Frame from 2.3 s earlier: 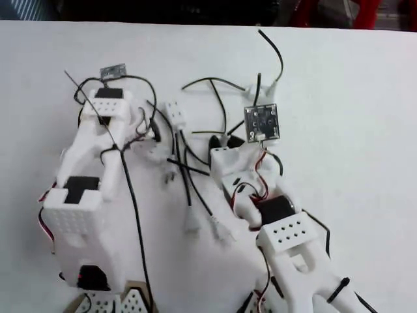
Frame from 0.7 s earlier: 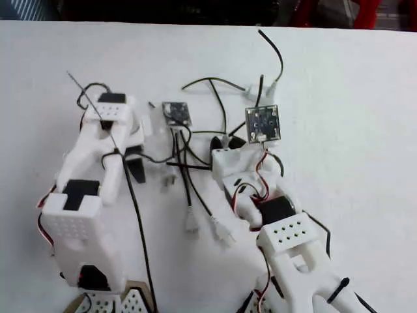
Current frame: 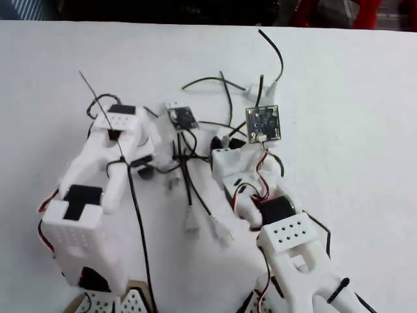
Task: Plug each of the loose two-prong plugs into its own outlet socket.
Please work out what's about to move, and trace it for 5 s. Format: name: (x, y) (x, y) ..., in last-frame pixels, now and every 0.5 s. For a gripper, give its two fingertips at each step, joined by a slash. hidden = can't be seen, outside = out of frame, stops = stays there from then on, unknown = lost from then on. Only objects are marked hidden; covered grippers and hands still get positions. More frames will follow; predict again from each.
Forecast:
white outlet socket with black cord: (151, 166) (149, 172) (149, 179) hidden hidden hidden hidden hidden hidden hidden hidden
white outlet socket with black cord: (223, 139) (218, 130) stops
white two-prong plug with black cord: (225, 142) (225, 142) (228, 141) (201, 153) (173, 164) (146, 176) (145, 176) (143, 174) (143, 177) (147, 172) (148, 173)
left gripper: (149, 179)/(147, 166) (154, 190)/(147, 171) (165, 188)/(149, 166) (146, 183)/(132, 167) (127, 177)/(115, 169) (108, 171)/(98, 171) stops
right gripper: (216, 137)/(232, 138) (216, 137)/(232, 138) (219, 136)/(234, 138) (192, 149)/(206, 148) (164, 162)/(178, 158) (137, 175)/(150, 169) (135, 174)/(149, 168) (133, 172)/(147, 167) (133, 174)/(147, 169) (137, 171)/(152, 166) (139, 173)/(153, 169)

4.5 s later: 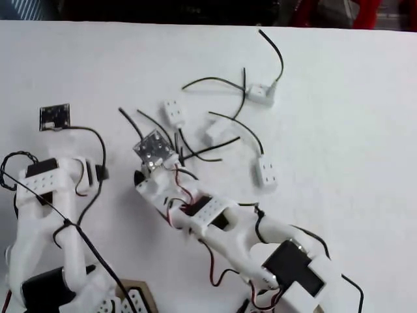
white two-prong plug with black cord: (147, 172) (148, 173) hidden hidden hidden (248, 86) (267, 83) (263, 93) hidden (251, 100) (251, 100)
right gripper: (137, 171)/(152, 166) (139, 173)/(153, 169) (139, 180)/(152, 174) (166, 149)/(180, 144) (193, 117)/(208, 114) (237, 80)/(251, 78) (259, 75)/(272, 76) (257, 83)/(270, 84) (235, 133)/(255, 129) (212, 212)/(231, 201) (211, 231)/(229, 219)

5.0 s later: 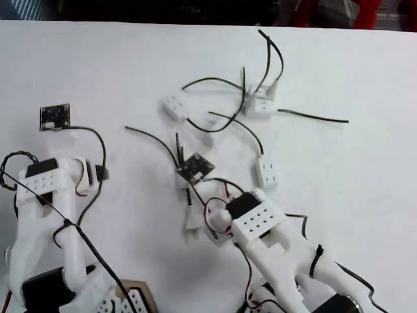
white two-prong plug with black cord: hidden (222, 230) (222, 230) (222, 230) (222, 230) (222, 230) (222, 230) (220, 226) (225, 194) (199, 175) (185, 185)
left gripper: (109, 174)/(98, 173) (109, 175)/(99, 173) (109, 175)/(99, 173) (109, 175)/(99, 173) (109, 175)/(99, 173) (109, 175)/(99, 173) (109, 175)/(99, 173) (109, 175)/(99, 173) (109, 175)/(99, 173) (125, 173)/(116, 171) (169, 155)/(161, 153)
right gripper: (211, 231)/(229, 219) (211, 230)/(228, 217) (208, 226)/(226, 215) (205, 226)/(225, 215) (211, 231)/(228, 221) (212, 233)/(228, 223) (212, 233)/(227, 223) (212, 230)/(226, 221) (218, 200)/(231, 192) (193, 176)/(206, 171) (179, 186)/(192, 181)

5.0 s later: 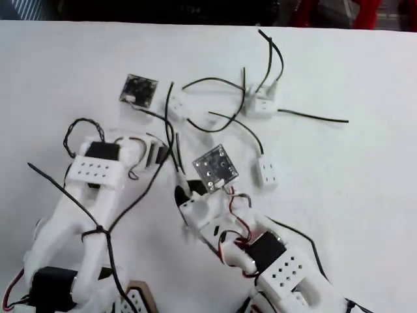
white outlet socket with black cord: (267, 171) (267, 171) hidden hidden hidden (267, 171) (267, 171) (253, 171) (226, 163) (222, 160) (222, 162)
white two-prong plug with black cord: (185, 185) (187, 191) (217, 175) (247, 160) (282, 151) hidden hidden hidden hidden hidden hidden
left gripper: (169, 155)/(161, 153) (192, 166)/(182, 171) (185, 163)/(175, 173) (185, 160)/(173, 172) (213, 156)/(196, 154) (253, 156)/(233, 144) (278, 170)/(257, 160) (262, 186)/(249, 171) (232, 176)/(227, 155) (219, 176)/(216, 153) (209, 171)/(205, 147)
right gripper: (179, 186)/(192, 181) (179, 189)/(192, 182) (207, 168)/(222, 165) (238, 149)/(252, 151) (273, 142)/(287, 145) (316, 136)/(329, 141) (336, 135)/(349, 141) (338, 135)/(352, 141) (338, 135)/(352, 141) (334, 133)/(347, 139) (288, 151)/(302, 152)

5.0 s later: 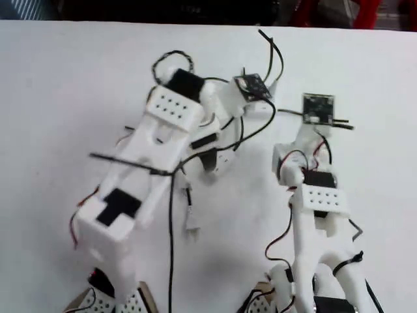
left gripper: (209, 171)/(205, 147) (160, 167)/(150, 162) (140, 187)/(130, 190) (141, 197)/(132, 200) (141, 201)/(132, 204) stops
right gripper: (288, 151)/(302, 152) (223, 164)/(236, 157) (216, 162)/(229, 155) (210, 161)/(223, 154) (210, 164)/(223, 157) (214, 162)/(227, 155) (216, 172)/(229, 165) (203, 159)/(217, 154) (195, 151)/(210, 148) stops

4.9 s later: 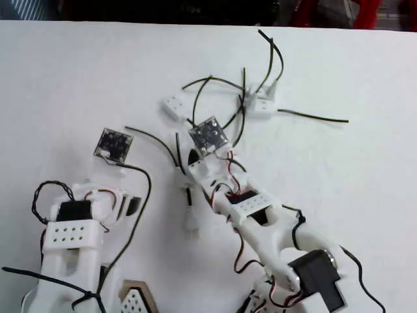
white two-prong plug with black cord: (203, 156) (204, 161) (205, 163) (205, 160) (202, 159) (197, 160) (182, 151) (181, 145) (181, 146) (182, 127) (190, 139)
right gripper: (193, 149)/(208, 146) (196, 158)/(210, 153) (198, 164)/(212, 158) (201, 164)/(214, 157) (200, 164)/(213, 157) (194, 165)/(207, 157) (179, 155)/(192, 147) (177, 149)/(190, 141) (177, 150)/(190, 142) (177, 131)/(190, 123) (185, 144)/(198, 135)

